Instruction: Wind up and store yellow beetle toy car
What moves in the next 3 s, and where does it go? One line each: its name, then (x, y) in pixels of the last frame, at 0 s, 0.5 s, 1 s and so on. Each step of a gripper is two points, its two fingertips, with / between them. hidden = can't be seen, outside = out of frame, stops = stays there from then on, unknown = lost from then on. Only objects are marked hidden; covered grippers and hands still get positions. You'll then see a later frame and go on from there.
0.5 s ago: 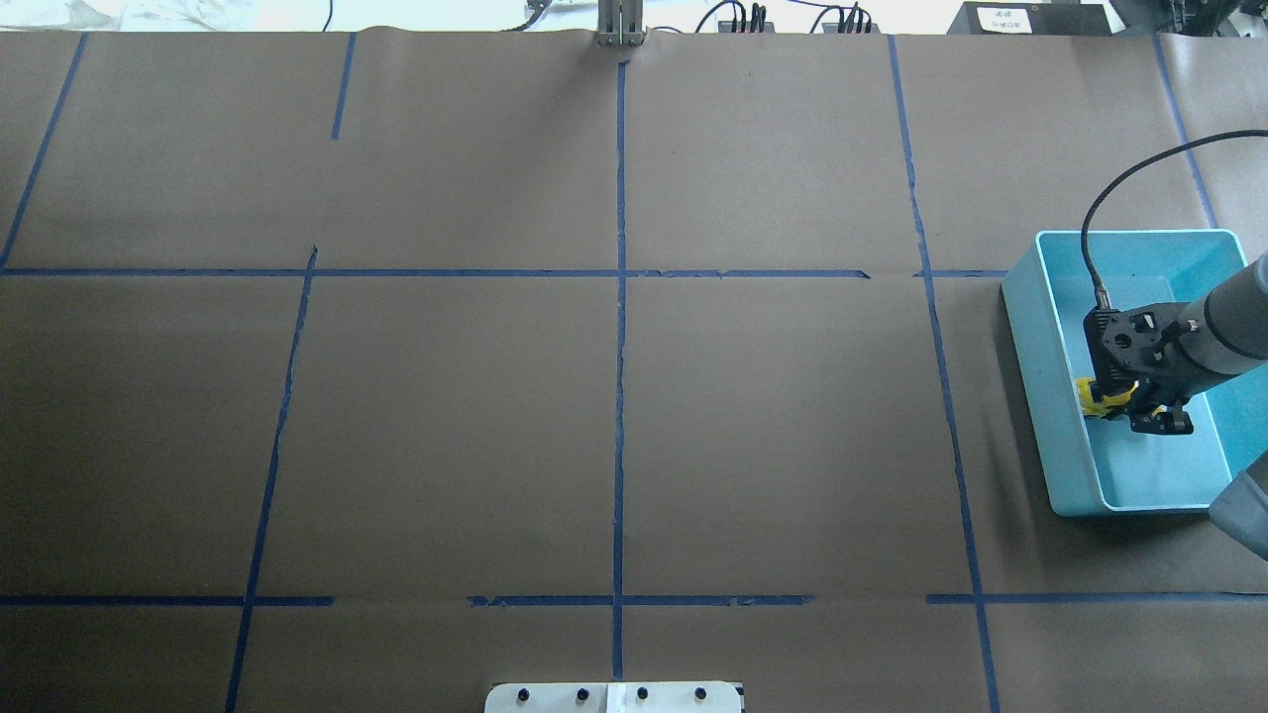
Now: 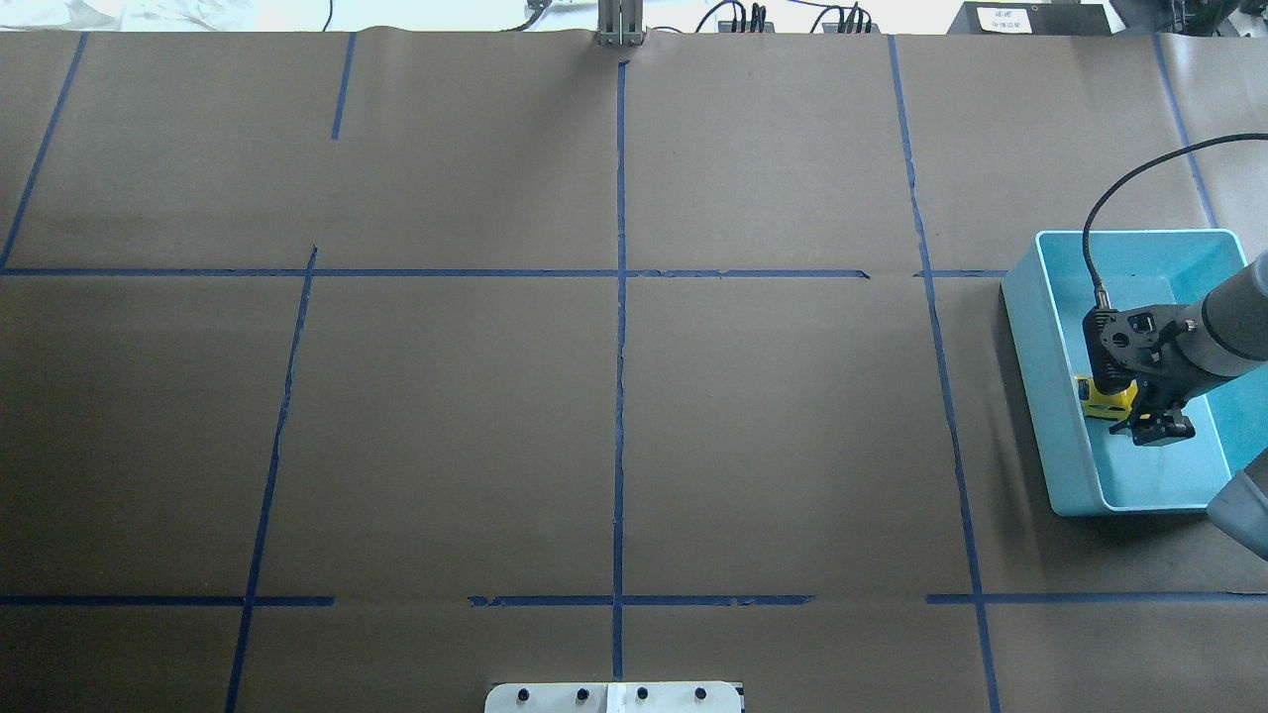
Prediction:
robot's right gripper: (1126, 424)/(1115, 377) (1135, 426)/(1119, 353) (1219, 373)/(1216, 291) outside outside outside outside

